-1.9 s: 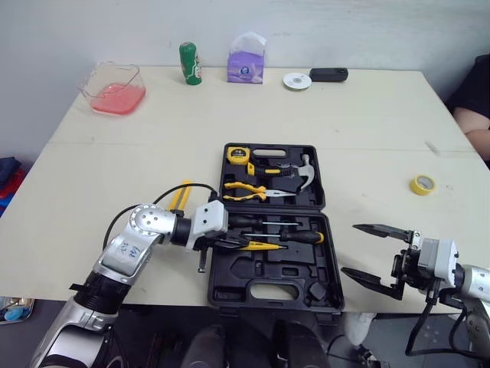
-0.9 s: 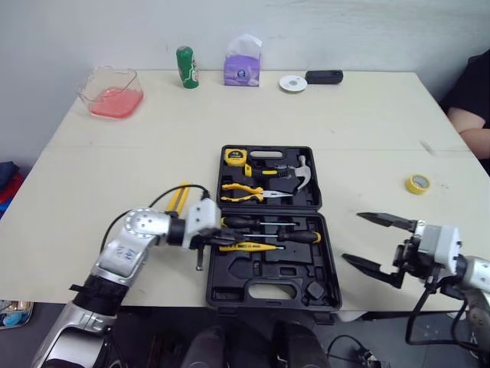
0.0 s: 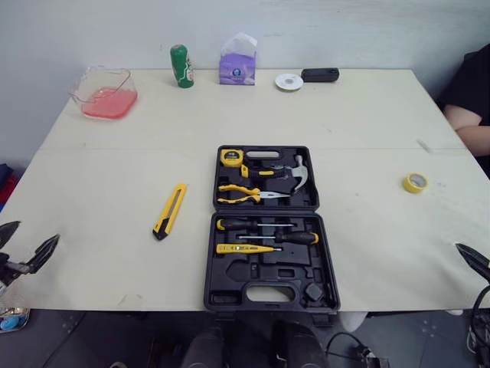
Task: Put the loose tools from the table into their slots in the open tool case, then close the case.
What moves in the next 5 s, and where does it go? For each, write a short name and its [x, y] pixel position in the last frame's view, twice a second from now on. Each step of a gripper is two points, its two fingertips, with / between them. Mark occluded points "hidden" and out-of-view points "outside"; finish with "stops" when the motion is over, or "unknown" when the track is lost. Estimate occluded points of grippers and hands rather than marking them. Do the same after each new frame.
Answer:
yellow utility knife: [172, 210] [172, 210] [172, 210] [172, 210] [174, 209] [184, 203] [196, 194] [248, 230] [273, 262] [272, 270] [272, 271]
left gripper: [21, 222]/[60, 235] [25, 217]/[65, 231] [94, 199]/[128, 213] [147, 206]/[177, 214] [169, 206]/[193, 213] [181, 199]/[200, 209] [192, 191]/[205, 205] [243, 221]/[243, 246] [270, 252]/[268, 275] [270, 259]/[270, 281] [274, 257]/[272, 281]
right gripper: [482, 230]/[456, 244] [481, 219]/[452, 235] [402, 183]/[377, 212] [355, 181]/[339, 221] [332, 193]/[323, 239] [336, 199]/[327, 244] [346, 202]/[335, 247] [360, 212]/[347, 256] [371, 227]/[357, 273] [368, 221]/[354, 268] [372, 224]/[359, 270]

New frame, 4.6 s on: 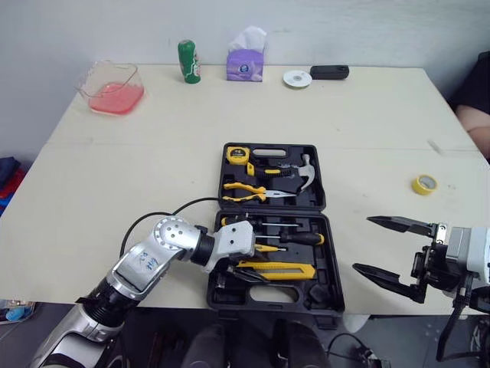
left gripper: [269, 260]/[269, 281] [275, 256]/[273, 281] [280, 252]/[277, 280] [284, 261]/[280, 277] [281, 273]/[277, 278] [277, 274]/[275, 279] [263, 251]/[261, 256] [222, 230]/[228, 240] [175, 211]/[191, 228] [129, 192]/[155, 215] [194, 167]/[211, 201]
right gripper: [366, 219]/[352, 265] [374, 225]/[360, 271] [382, 231]/[369, 277] [388, 240]/[376, 285] [391, 249]/[379, 294] [386, 246]/[370, 289] [404, 227]/[382, 264] [432, 216]/[408, 247] [461, 209]/[438, 232] [488, 201]/[467, 218] [457, 167]/[430, 191]

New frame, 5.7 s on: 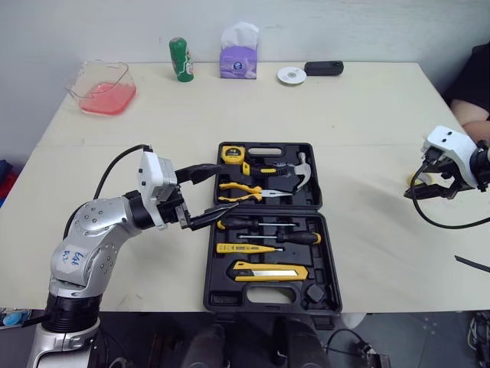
yellow tape roll: [421, 184] [418, 179] [418, 181] [414, 185] [407, 194] [407, 208] [380, 258] [387, 257] [391, 258] [391, 259] [386, 263]
left gripper: [224, 167]/[239, 204] [224, 169]/[240, 206] [222, 168]/[239, 207] [219, 169]/[236, 207] [222, 172]/[238, 211] [232, 179]/[245, 222] [242, 193]/[248, 241] [241, 193]/[246, 240] [246, 192]/[251, 240] [246, 192]/[250, 241] [248, 197]/[248, 248]
right gripper: [420, 170]/[404, 195] [415, 171]/[400, 196] [416, 179]/[393, 198] [410, 184]/[392, 196] [402, 193]/[397, 200] [407, 207]/[403, 217] [381, 259]/[377, 270] [390, 246]/[391, 276] [390, 253]/[392, 288] [389, 258]/[390, 288] [385, 264]/[384, 275]

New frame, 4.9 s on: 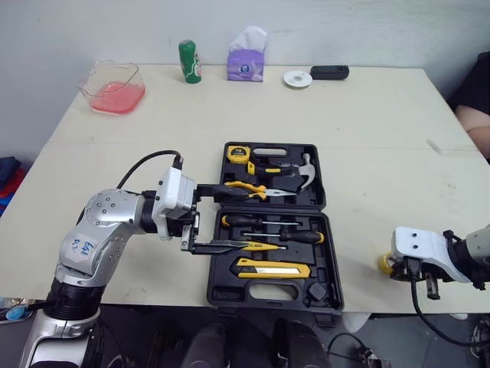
yellow tape roll: [392, 264] [361, 258] [324, 285] [323, 288] [323, 280] [322, 287] stops
left gripper: [248, 194]/[249, 245] [250, 207]/[244, 259] [249, 220]/[241, 271] [251, 222]/[242, 272] [244, 217]/[239, 267] [239, 217]/[236, 266] [236, 218]/[233, 266] [235, 218]/[232, 266] [232, 216]/[229, 258] [225, 213]/[223, 237] [217, 209]/[217, 217]
right gripper: [391, 265]/[390, 276] [363, 260]/[361, 272] [323, 281]/[325, 293] [322, 283]/[325, 296] [323, 273]/[327, 304] [320, 269]/[330, 303] [311, 278]/[314, 289] [308, 284]/[308, 290] [310, 276]/[310, 282] [318, 249]/[318, 254] [326, 222]/[326, 226]

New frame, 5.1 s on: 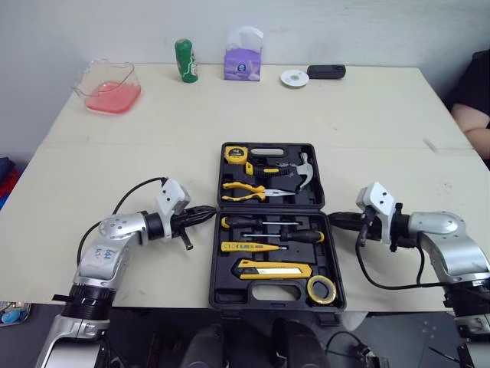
yellow utility knife: [272, 269] [267, 265] [269, 260] [269, 260] [269, 260] [269, 260] [269, 260] [268, 257] [259, 241] [249, 221] hidden
yellow tape roll: [322, 290] [315, 285] [317, 280] [317, 280] [317, 280] [317, 280] [317, 280] [316, 278] [304, 263] [288, 245] hidden
black plastic tool case: [276, 229] [272, 225] [273, 221] [273, 221] [273, 221] [273, 221] [273, 221] [273, 218] [270, 196] [266, 169] [256, 195]
left gripper: [216, 209]/[216, 212] [220, 205]/[220, 209] [220, 201]/[219, 205] [213, 178]/[212, 181] [218, 178]/[218, 182] [230, 179]/[226, 184] [231, 178]/[226, 183] [232, 177]/[226, 183] [226, 160]/[224, 167] [219, 139]/[221, 146] [188, 164]/[197, 175]
right gripper: [328, 216]/[328, 220] [318, 209]/[318, 214] [318, 204]/[318, 209] [324, 194]/[324, 197] [315, 184]/[316, 189] [309, 182]/[314, 189] [308, 182]/[314, 189] [305, 178]/[312, 185] [312, 169]/[313, 175] [321, 159]/[315, 164] [325, 182]/[318, 195]

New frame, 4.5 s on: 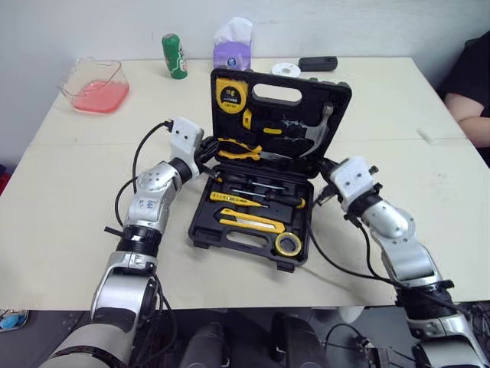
black plastic tool case: [266, 169] [256, 195] [246, 222] [247, 223] [249, 224] [263, 227] [262, 224] [263, 224] [265, 224] [262, 222] [260, 220]
left gripper: [219, 139]/[221, 146] [188, 164]/[197, 175] [157, 190]/[173, 204] [173, 197]/[182, 206] [189, 203]/[191, 209] [201, 232]/[201, 236] [190, 225]/[190, 228] [194, 197]/[194, 200] [204, 190]/[203, 194] [200, 203]/[199, 208] [202, 198]/[202, 202]
right gripper: [321, 159]/[315, 164] [325, 182]/[318, 195] [329, 205]/[320, 227] [322, 212]/[317, 227] [315, 220]/[313, 228] [312, 204]/[312, 209] [329, 194]/[329, 198] [347, 239]/[347, 242] [326, 260]/[326, 265] [310, 241]/[309, 245] [315, 223]/[313, 227]

